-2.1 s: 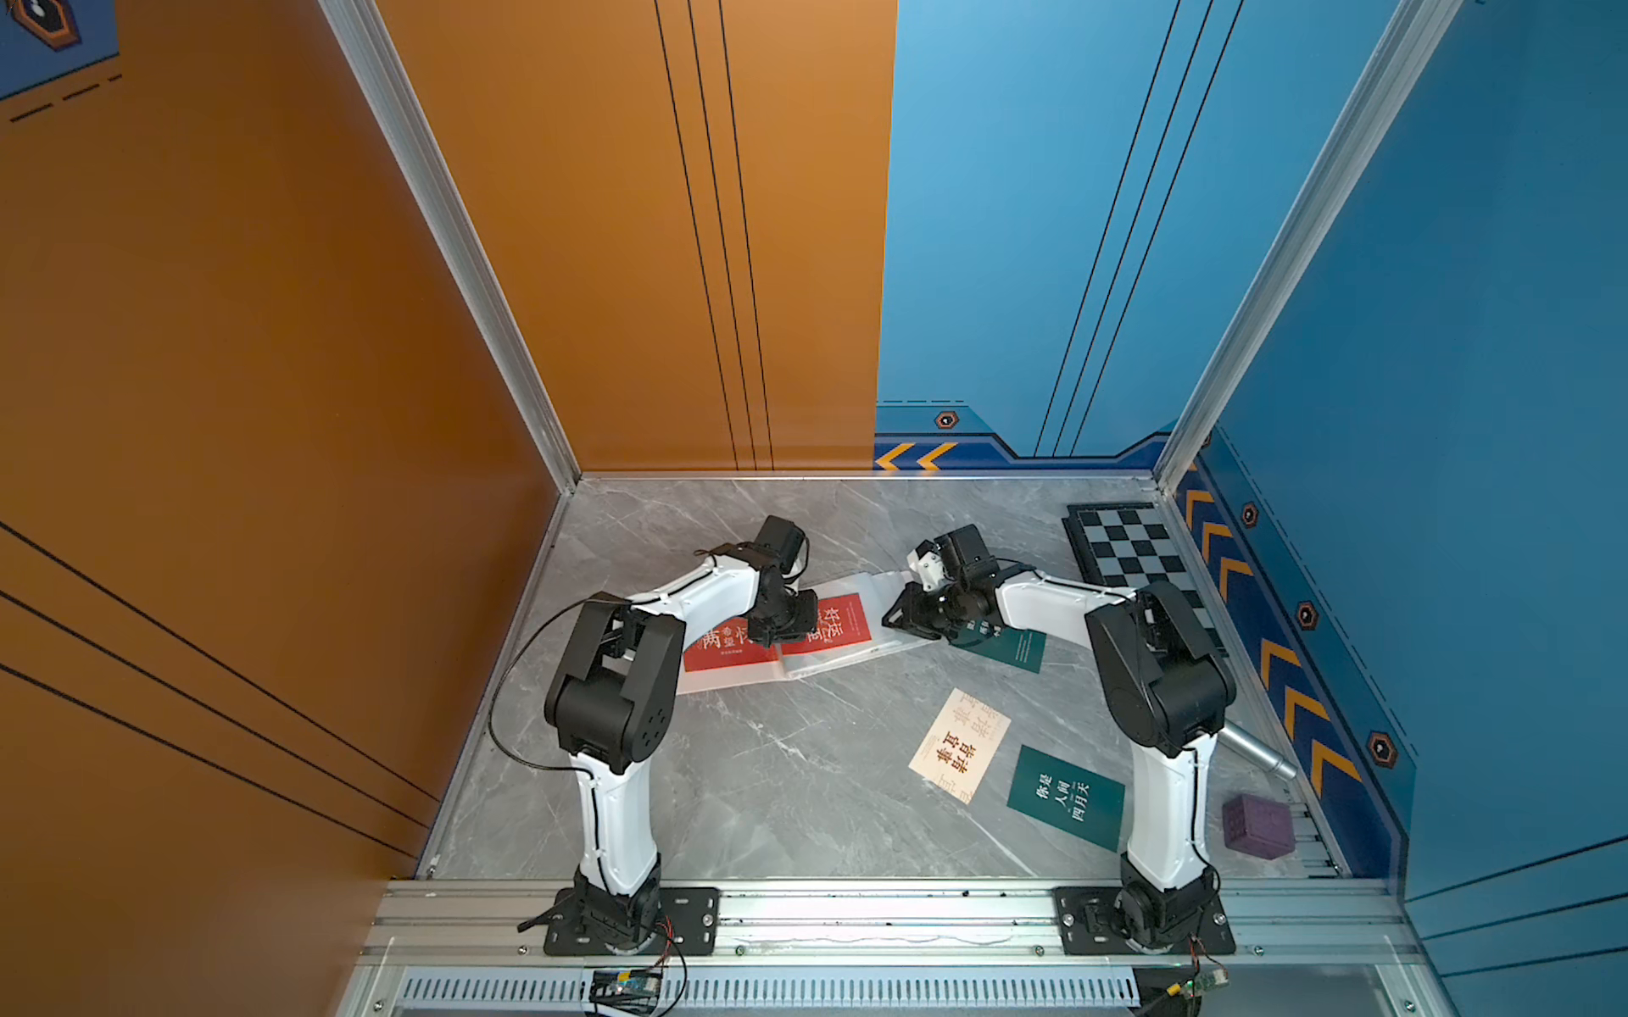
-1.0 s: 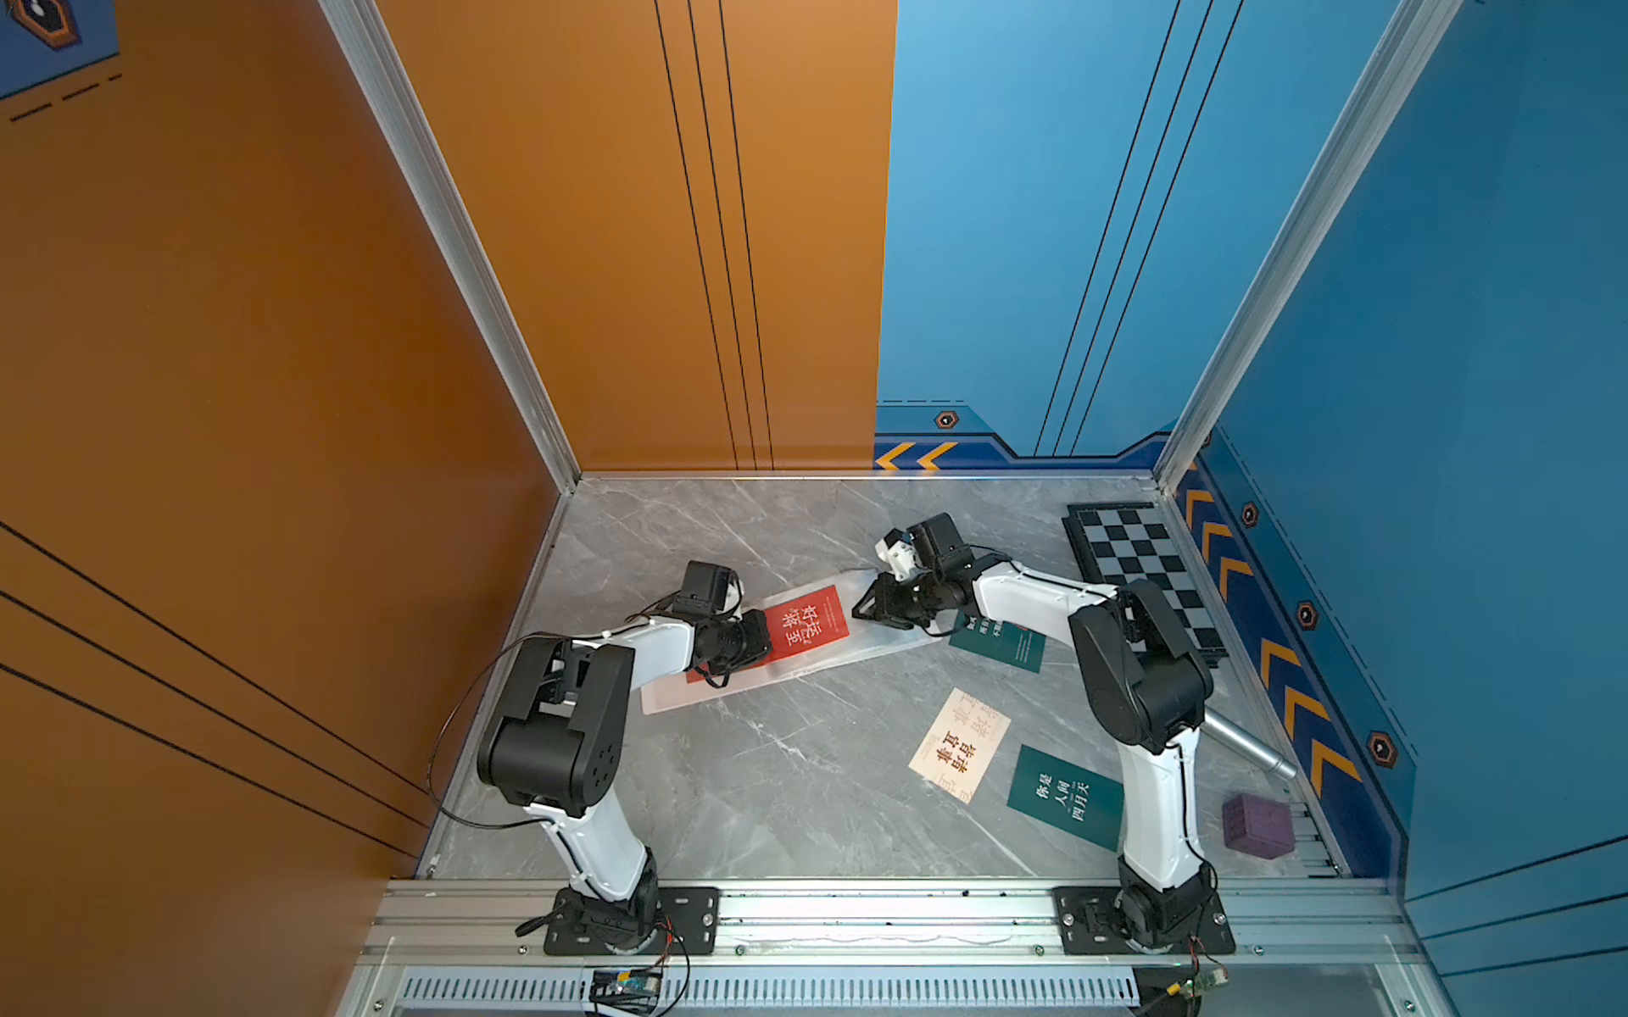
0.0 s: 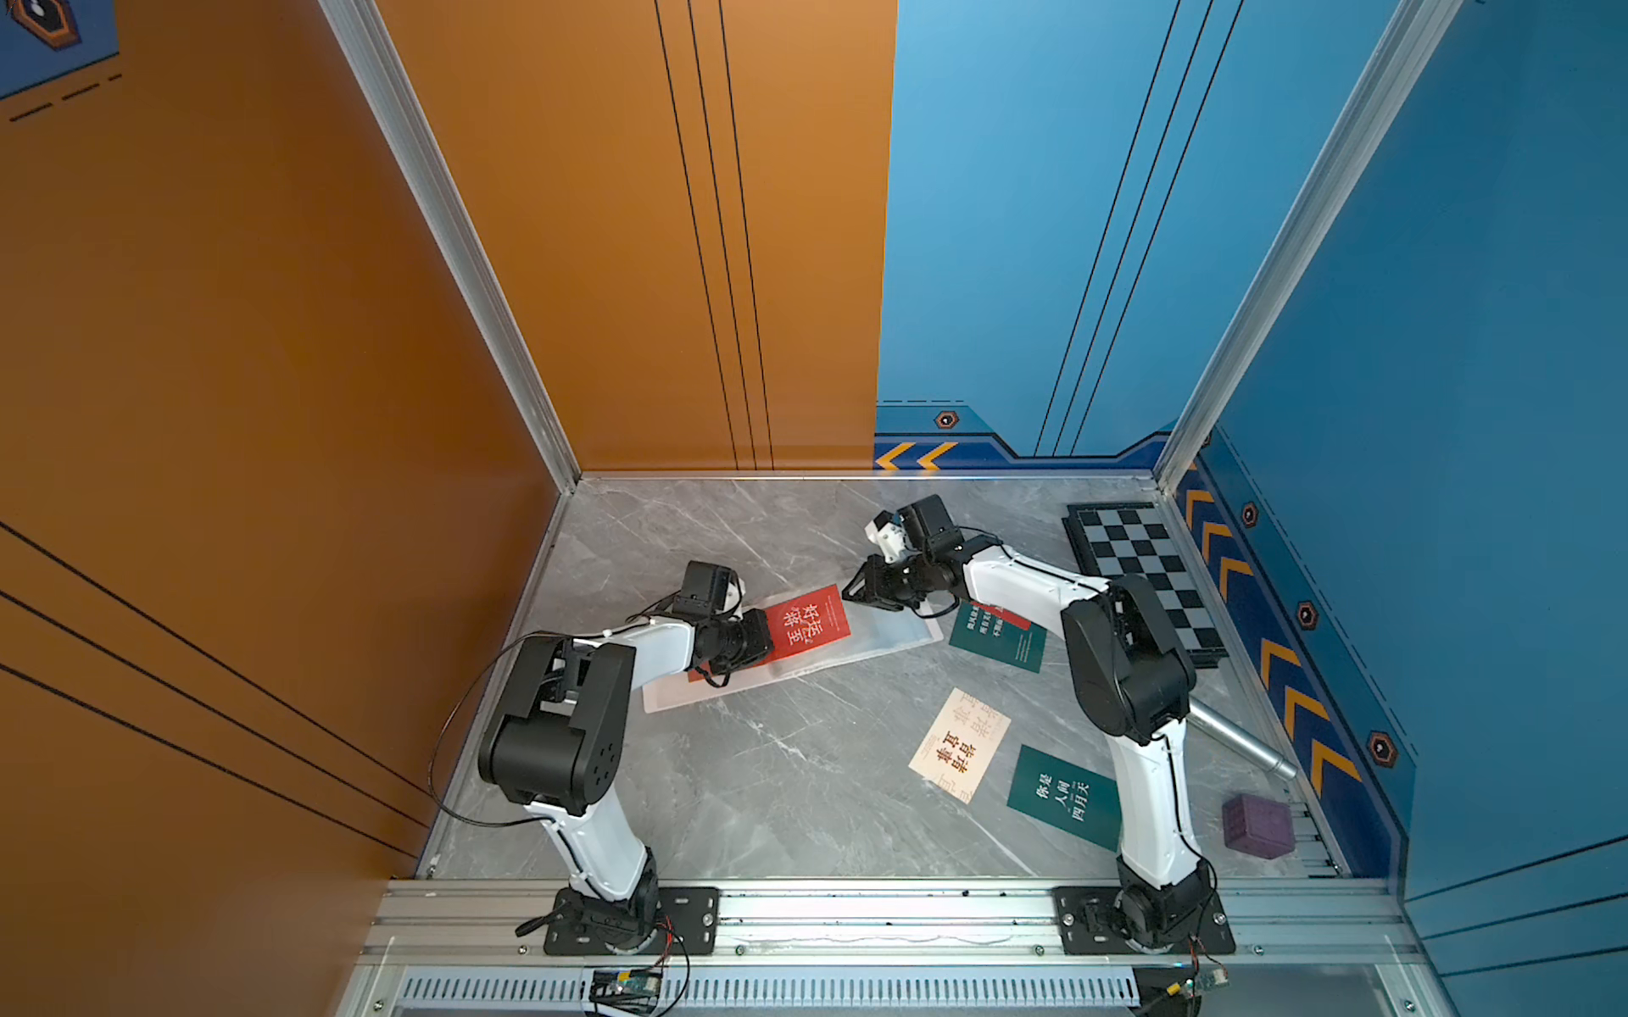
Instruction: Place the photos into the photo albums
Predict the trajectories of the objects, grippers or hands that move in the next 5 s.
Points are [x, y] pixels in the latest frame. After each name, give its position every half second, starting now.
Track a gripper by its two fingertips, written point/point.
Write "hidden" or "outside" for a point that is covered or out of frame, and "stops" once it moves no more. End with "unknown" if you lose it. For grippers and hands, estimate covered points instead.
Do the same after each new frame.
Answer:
red photo card: [804, 623] [805, 622] [801, 618] [787, 611] [760, 613] [735, 630] stops
beige photo card: [959, 745] [959, 745] [959, 745] [959, 745] [959, 745] [959, 745] [959, 745] [959, 745] [949, 738] [933, 727] [917, 716]
robot's left gripper: [774, 647]/[774, 647] [775, 647]/[775, 647] [778, 647]/[778, 647] [762, 645]/[766, 643] [710, 645]/[715, 642] [639, 653]/[642, 649] [657, 650]/[660, 647] [757, 677]/[760, 676] [796, 680]/[800, 680] stops
robot's right gripper: [844, 595]/[854, 598] [853, 600]/[863, 604] [830, 609]/[840, 613] [789, 619]/[798, 622] [739, 625]/[755, 626] [709, 667]/[731, 666] [725, 656]/[747, 653] [917, 692]/[941, 697] [973, 774]/[1000, 780] [913, 769]/[938, 773] [865, 730]/[886, 735]

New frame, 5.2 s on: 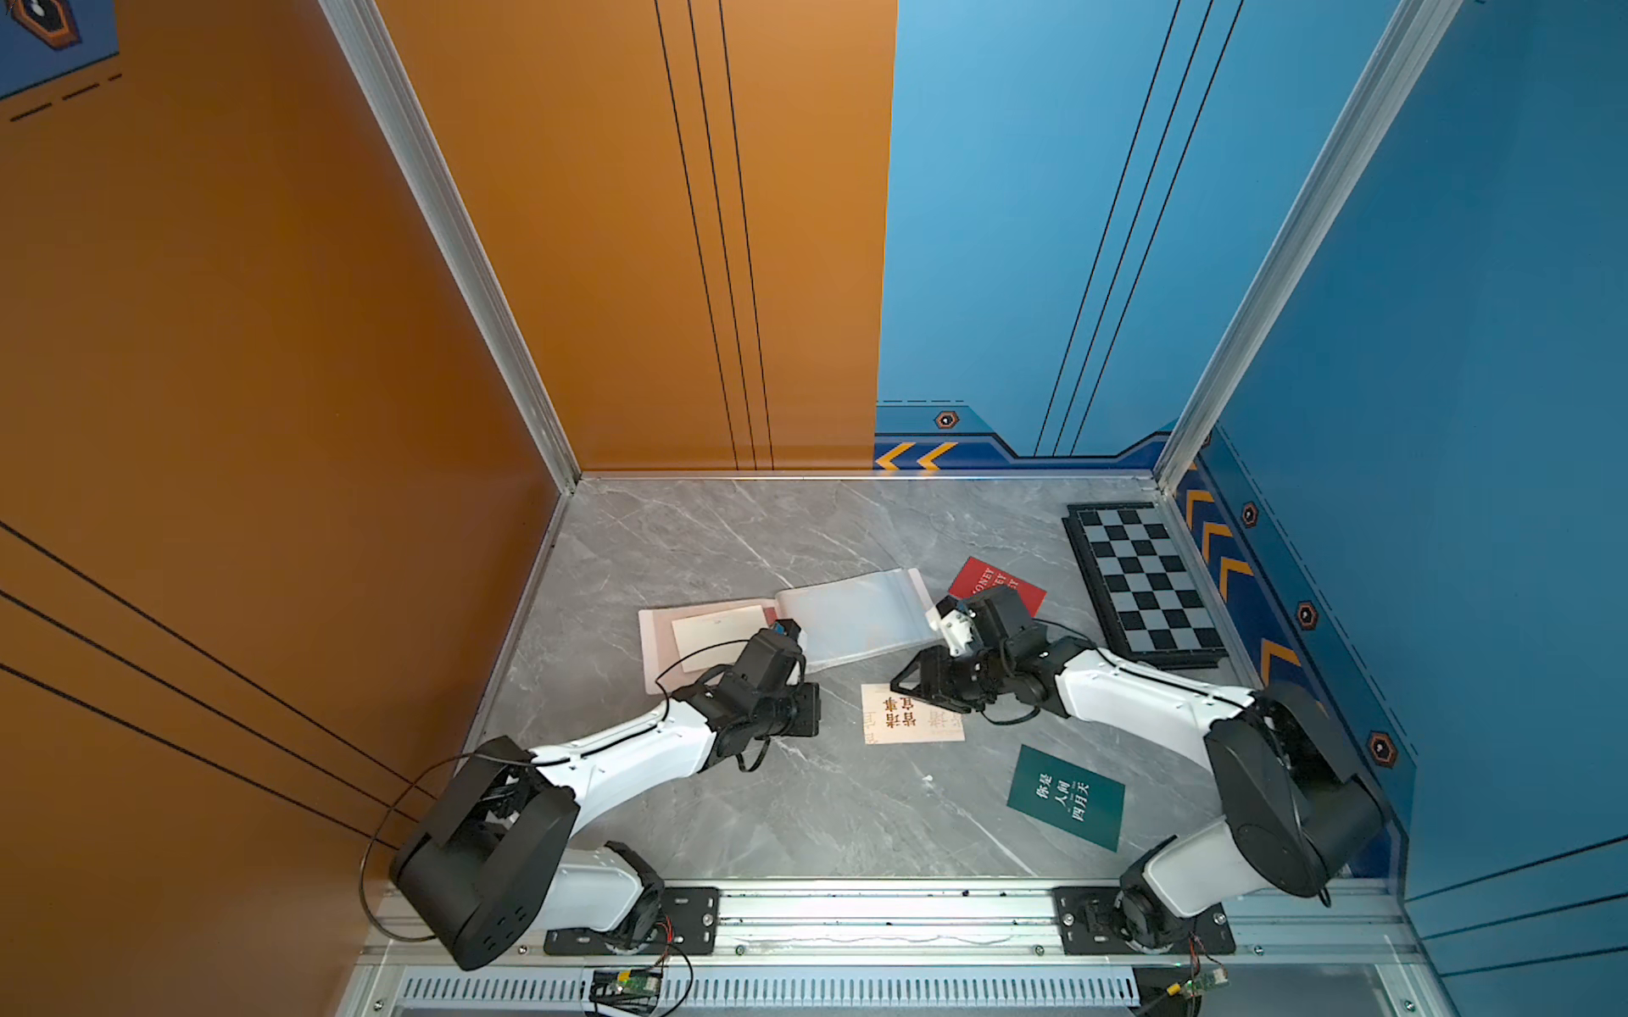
beige photo card: [911, 712] [911, 712] [911, 712] [913, 712] [927, 710] [944, 707] [961, 704] [935, 706] [911, 707] stops
robot's left gripper: [815, 706]/[820, 706] [846, 721]/[858, 722] [859, 715]/[872, 715] [864, 712]/[877, 713] [867, 711]/[879, 712] [875, 709]/[887, 710] [874, 709]/[886, 710] [918, 657]/[936, 658] [896, 666]/[916, 668] [875, 676]/[895, 678] [877, 719]/[897, 723]
robot's right gripper: [893, 688]/[913, 696] [957, 701]/[977, 714] [940, 703]/[961, 715] [933, 694]/[950, 707] [953, 702]/[974, 714] [932, 693]/[951, 707] [941, 674]/[957, 687] [1011, 691]/[1034, 708] [936, 684]/[957, 693] [931, 728]/[952, 742] [927, 688]/[942, 706]

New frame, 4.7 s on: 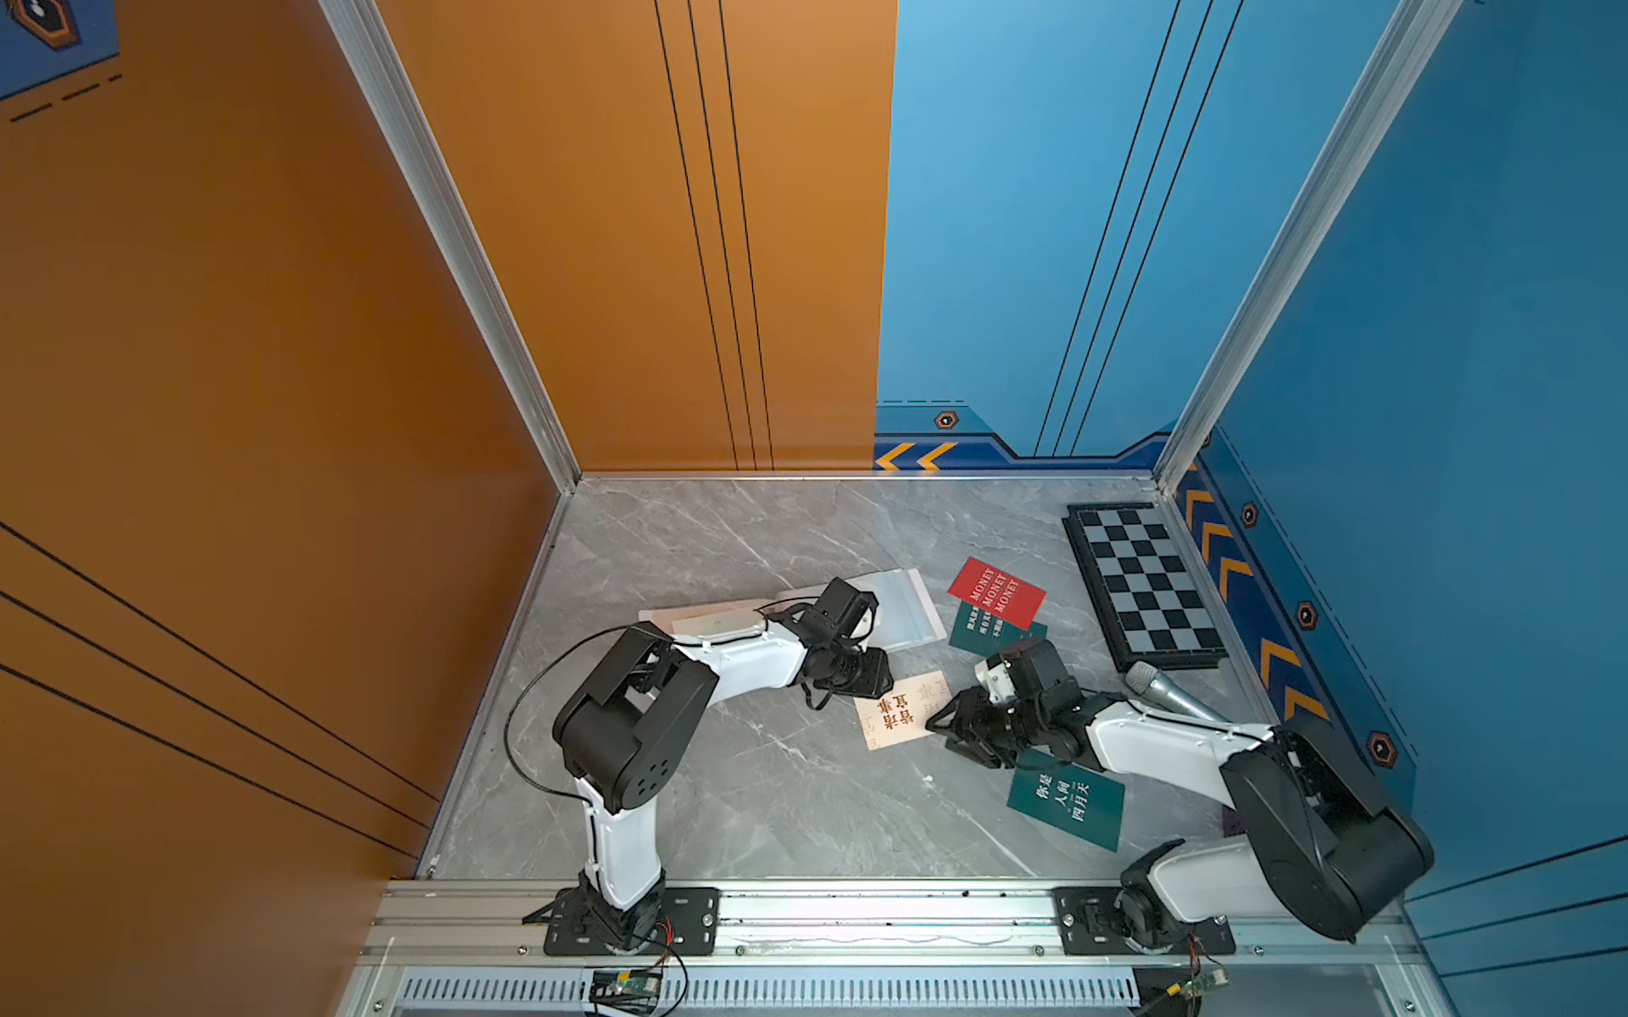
beige photo card: [903, 709] [901, 710] [898, 714] [903, 702] [954, 697] [953, 693] [952, 690] [955, 686] [962, 680] [968, 675] [967, 667]
robot's left gripper: [873, 685]/[892, 688] [887, 744]/[908, 749] [869, 730]/[890, 731] [879, 724]/[899, 725] [879, 722]/[898, 723] [894, 672]/[916, 674] [912, 661]/[932, 663] [915, 662]/[935, 665] [913, 669]/[933, 672] stops
robot's right gripper: [928, 727]/[947, 744] [936, 677]/[953, 696] [922, 703]/[944, 716] [907, 692]/[925, 708] [911, 684]/[926, 701] [984, 726]/[1004, 745] [971, 707]/[985, 728] [982, 685]/[993, 704] [994, 679]/[999, 690] [999, 676]/[1003, 682] [1001, 672]/[1001, 672]

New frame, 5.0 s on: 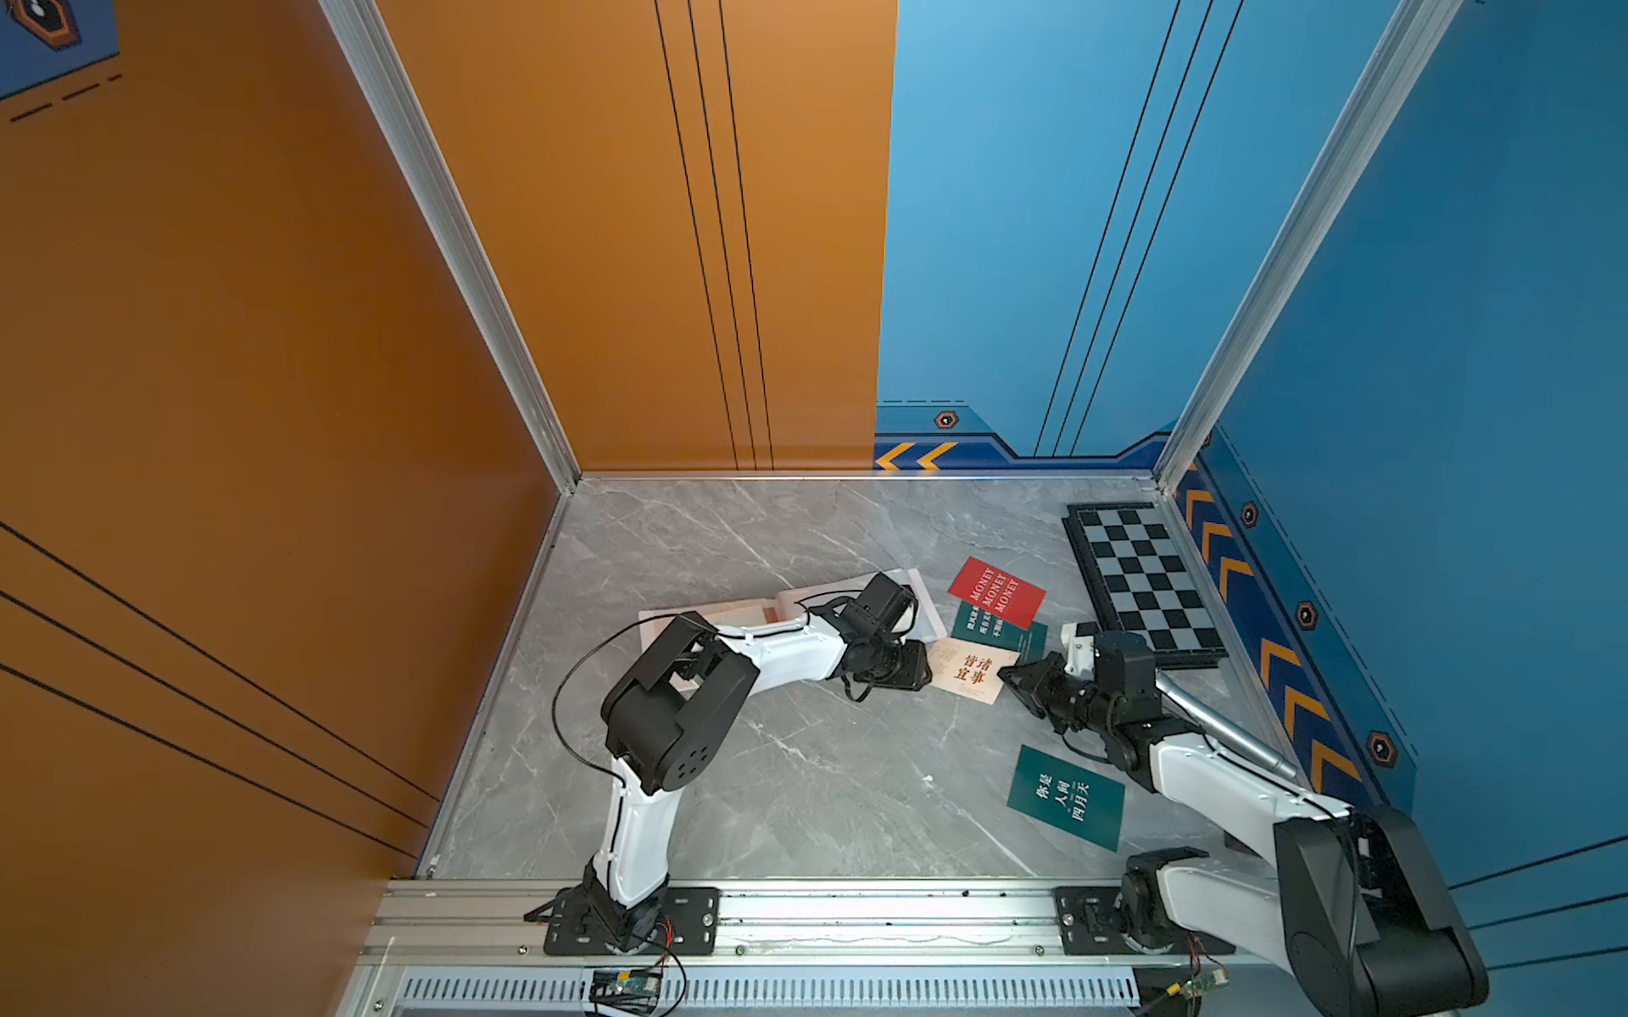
beige photo card: [967, 669] [971, 642] [928, 597] [873, 574] [853, 574] [844, 583] [826, 609] [810, 620] [794, 624] [761, 637] [736, 643]
robot's left gripper: [912, 677]/[931, 678] [883, 648]/[903, 646] [773, 604]/[792, 595] [714, 610]/[732, 598] [706, 628]/[724, 616] [707, 642]/[722, 632] [674, 680]/[690, 669] stops
robot's right gripper: [1000, 674]/[1000, 674] [1009, 636]/[1009, 637] [972, 588]/[972, 588] [900, 564]/[901, 565] [880, 555]/[880, 555] [876, 563]/[876, 563] [852, 590]/[852, 590] [841, 600]/[841, 600] [828, 604]/[828, 604] [791, 623]/[792, 623] [762, 627]/[770, 629]

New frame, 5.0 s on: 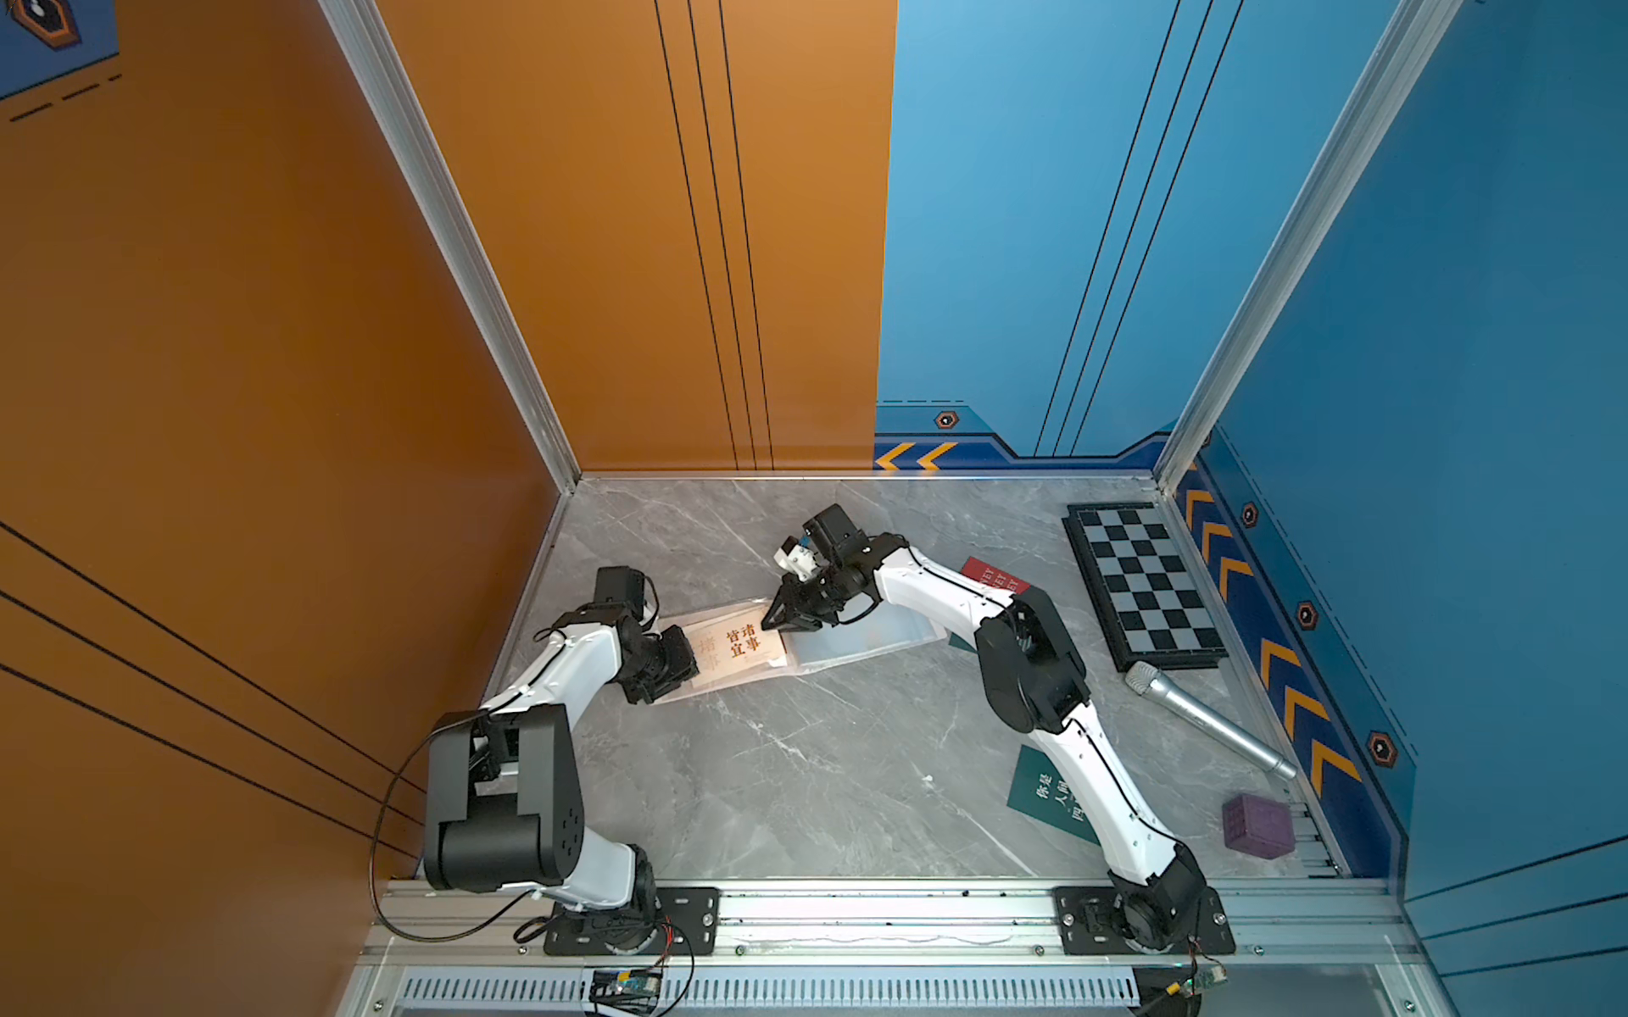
dark green photo card: [1066, 796] [1066, 796] [1066, 796] [1066, 796] [1066, 796] [1066, 796] [1040, 783] [998, 762] [946, 734] [913, 717] [913, 717]
robot's left gripper: [682, 682]/[698, 671] [690, 677]/[706, 667] [691, 675]/[707, 665] [713, 670]/[730, 662] [851, 670]/[869, 670] [939, 691]/[957, 694] [962, 678]/[980, 680] [949, 684]/[966, 685] [889, 684]/[906, 682] [854, 708]/[872, 705] [857, 726]/[875, 723]
robot's right gripper: [762, 627]/[769, 629] [746, 645]/[765, 648] [757, 645]/[779, 646] [809, 623]/[832, 623] [962, 690]/[989, 701] [1044, 717]/[1082, 755] [1101, 759]/[1142, 808] [1032, 753]/[1072, 796] [929, 657]/[962, 690] [934, 670]/[973, 682] [931, 692]/[968, 698]

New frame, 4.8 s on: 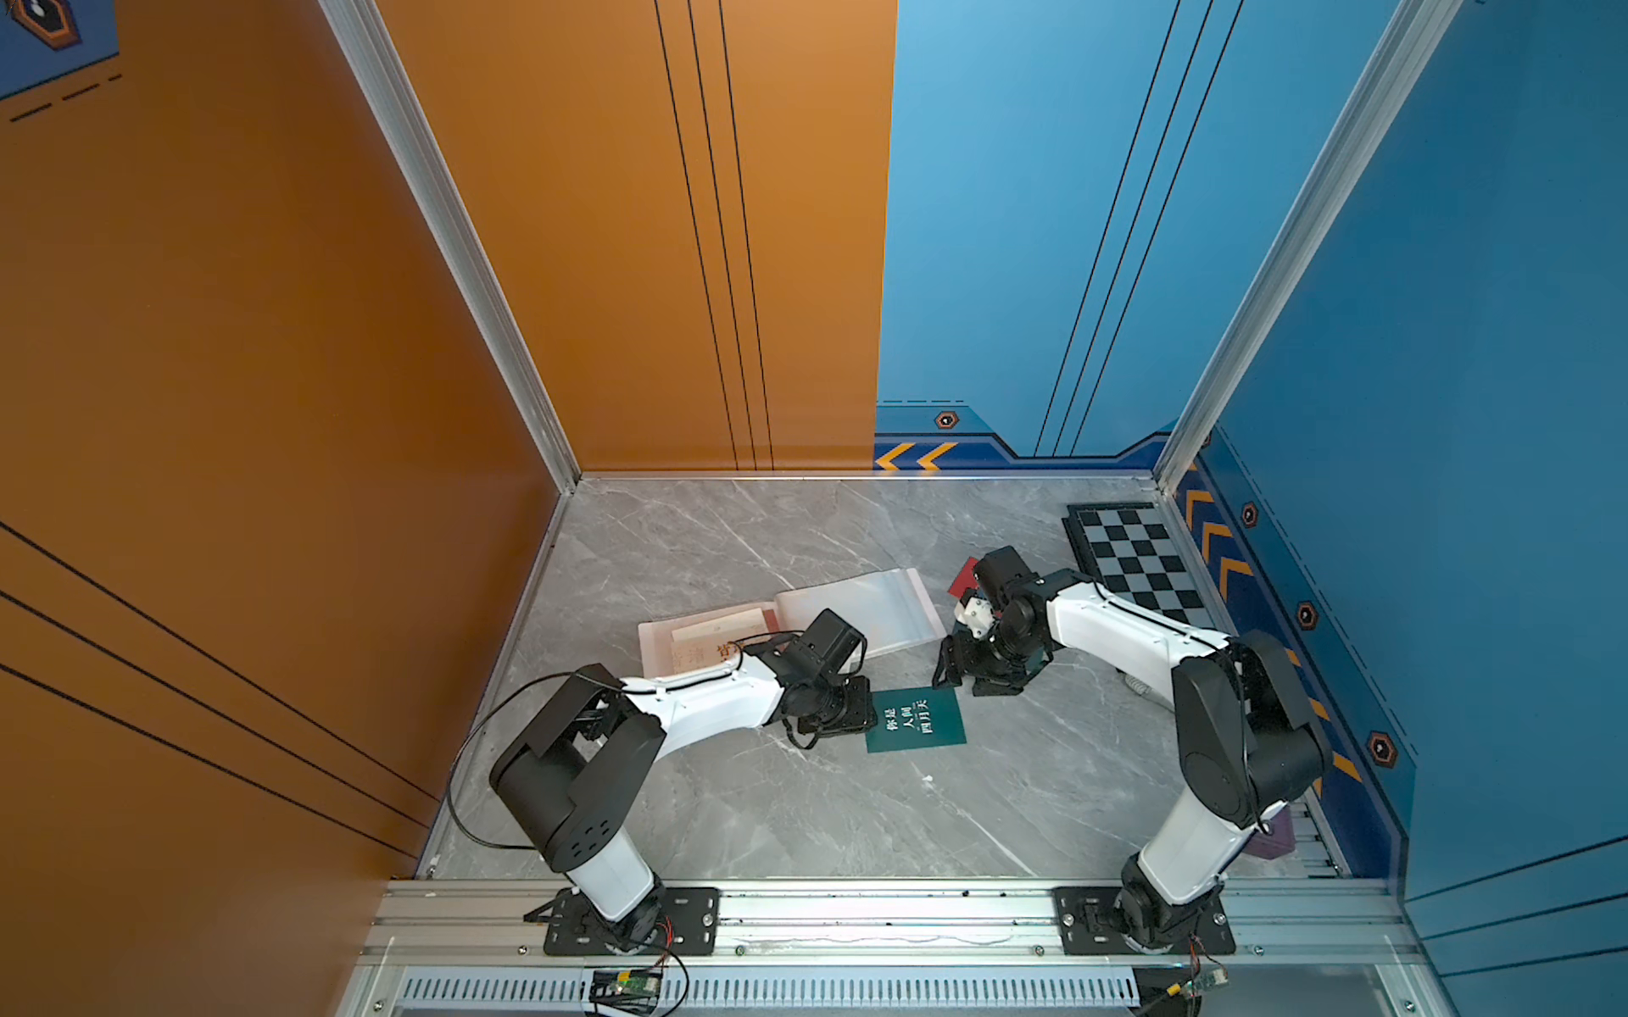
dark green photo card: [913, 717] [913, 717] [913, 717] [913, 717] [915, 713] [917, 700] [917, 684] [910, 649] [890, 597] [857, 561] [829, 564]
robot's left gripper: [858, 725]/[876, 722] [849, 726]/[868, 723] [859, 721]/[878, 718] [862, 721]/[881, 718] [865, 720]/[883, 717] [875, 715]/[893, 712] [873, 713]/[891, 710] [833, 694]/[851, 689] [782, 647]/[799, 638] [788, 609]/[798, 598] [776, 583]/[784, 571]
robot's right gripper: [934, 686]/[971, 693] [932, 697]/[969, 703] [931, 707]/[967, 714] [922, 703]/[956, 713] [928, 688]/[957, 702] [916, 679]/[938, 694] [934, 679]/[937, 681] [932, 648]/[932, 648] [918, 590]/[918, 590] [877, 549]/[877, 549] [857, 559]/[857, 559]

